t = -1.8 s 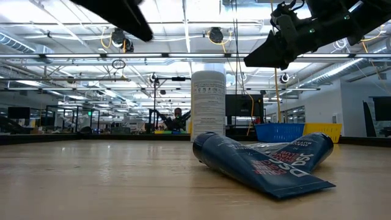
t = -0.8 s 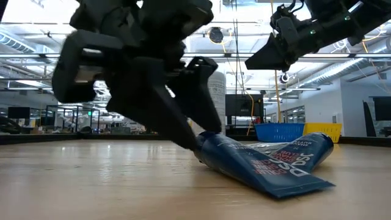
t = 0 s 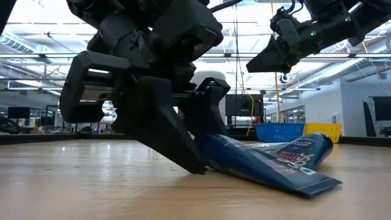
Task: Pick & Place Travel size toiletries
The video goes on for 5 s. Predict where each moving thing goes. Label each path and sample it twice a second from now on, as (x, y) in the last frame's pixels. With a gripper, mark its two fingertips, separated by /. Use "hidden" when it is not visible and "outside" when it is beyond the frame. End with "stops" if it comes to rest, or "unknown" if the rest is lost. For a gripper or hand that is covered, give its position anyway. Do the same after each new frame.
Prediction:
dark blue shave butter tube: (256, 163) (258, 163) (239, 119) (221, 75) (202, 32) (208, 28) (209, 28) (219, 42) (229, 56) (257, 71) (288, 86)
dark blue shave butter tube: (301, 153) (301, 153) (304, 153) (308, 152) (312, 152) stops
robot's left gripper: (229, 161)/(201, 174) (221, 165)/(205, 171) (219, 125)/(209, 125) (198, 46)/(199, 49) (193, 34)/(196, 37) (197, 29)/(200, 33) (198, 30)/(201, 33) (196, 28)/(203, 35) (193, 30)/(204, 35) (191, 34)/(202, 38) (192, 34)/(202, 37)
robot's right gripper: (247, 67)/(248, 70) (247, 67)/(248, 71) (248, 69)/(249, 73) (246, 62)/(247, 67) (242, 25)/(240, 35) (234, 19)/(232, 29) (229, 25)/(229, 27) (229, 30)/(229, 30) (237, 43)/(237, 43) (277, 68)/(277, 68) (306, 83)/(306, 83)

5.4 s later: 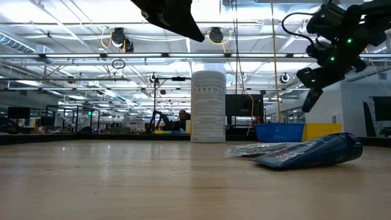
dark blue shave butter tube: (312, 152) (312, 152) (312, 152) (312, 152) (312, 152) (312, 152) (313, 152) (314, 153) (305, 153) (301, 155) (297, 154)
robot's left gripper: (192, 34)/(202, 37) (192, 34)/(203, 37) (194, 35)/(205, 38) (209, 43)/(216, 38) stops
robot's right gripper: (317, 88)/(317, 88) (318, 96)/(318, 96) (311, 98)/(315, 97) (280, 95)/(283, 97) (294, 75)/(290, 81) (331, 84)/(318, 93) (360, 107)/(334, 117) (354, 137)/(327, 142) (349, 152)/(323, 156) (342, 156)/(311, 158) (329, 145)/(305, 147)

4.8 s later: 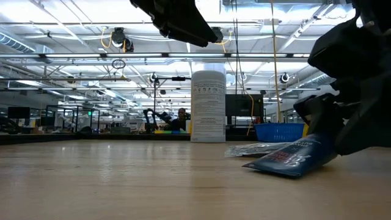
dark blue shave butter tube: (299, 156) (295, 152) (293, 151) (291, 153) (291, 153) (289, 153) (301, 145) (287, 84) (288, 67) (304, 86) (313, 104)
robot's right gripper: (333, 151)/(306, 153) (330, 148)/(313, 149) (337, 148)/(303, 151) (332, 147)/(305, 149) (329, 142)/(302, 145) (318, 162)/(292, 162) (318, 164)/(299, 164) (292, 87)/(283, 90) (282, 71)/(284, 72) (302, 89)/(308, 88) (317, 101)/(324, 99)

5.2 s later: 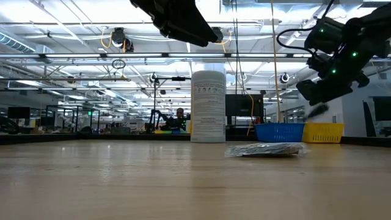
dark blue shave butter tube: (316, 112) (323, 137) (323, 137) (323, 137) (323, 137) hidden hidden hidden (323, 137) stops
round disc in clear plastic wrapper: (266, 150) (266, 150) (266, 150) (266, 150) (266, 150) (267, 148) (270, 141) (272, 136) (272, 134) stops
robot's left gripper: (209, 44)/(215, 38) (210, 43)/(216, 36) (221, 66)/(225, 56) (228, 95)/(233, 86) (229, 94)/(234, 84) (236, 122)/(244, 116) (239, 149)/(249, 148) (242, 149)/(252, 147) stops
robot's right gripper: (312, 103)/(323, 100) (304, 102)/(313, 100) (277, 97)/(281, 101) (292, 95)/(288, 101) (306, 124)/(296, 125) (308, 146)/(297, 143) (305, 153)/(294, 149) (293, 140)/(283, 136) (287, 133)/(277, 129) (294, 116)/(281, 109) (299, 123)/(286, 116)

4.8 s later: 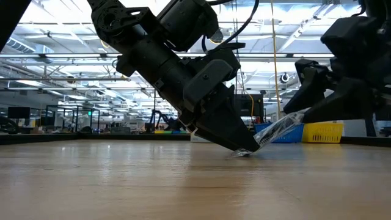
round disc in clear plastic wrapper: (272, 133) (271, 131) (261, 113) (257, 89) (260, 63) (255, 41) (244, 3) (238, 0) (239, 0) hidden hidden
robot's left gripper: (242, 149)/(253, 147) (242, 149)/(253, 147) (242, 143)/(252, 141) (210, 78)/(219, 75) (202, 75)/(210, 70) (199, 72)/(209, 70) (211, 19)/(223, 16) outside outside outside outside
robot's right gripper: (298, 119)/(286, 112) (290, 120)/(280, 114) (284, 122)/(284, 122) (275, 82)/(275, 82) (277, 63)/(277, 63) (268, 40)/(268, 40) (268, 3)/(268, 3) outside outside outside outside

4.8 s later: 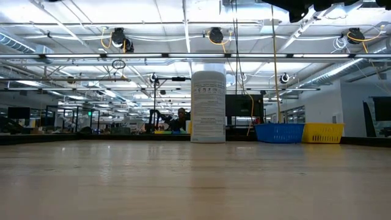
robot's left gripper: outside outside outside outside outside outside outside (78, 3)/outside (80, 19)/(77, 10) (80, 24)/(73, 13) (83, 27)/(73, 16)
robot's right gripper: outside outside outside/(263, 3) outside/(263, 4) (266, 1)/(263, 6) (266, 1)/(263, 6) (265, 4)/(262, 8) (273, 14)/(272, 16) (288, 25)/(288, 28) (303, 26)/(302, 29) (306, 42)/(305, 44)

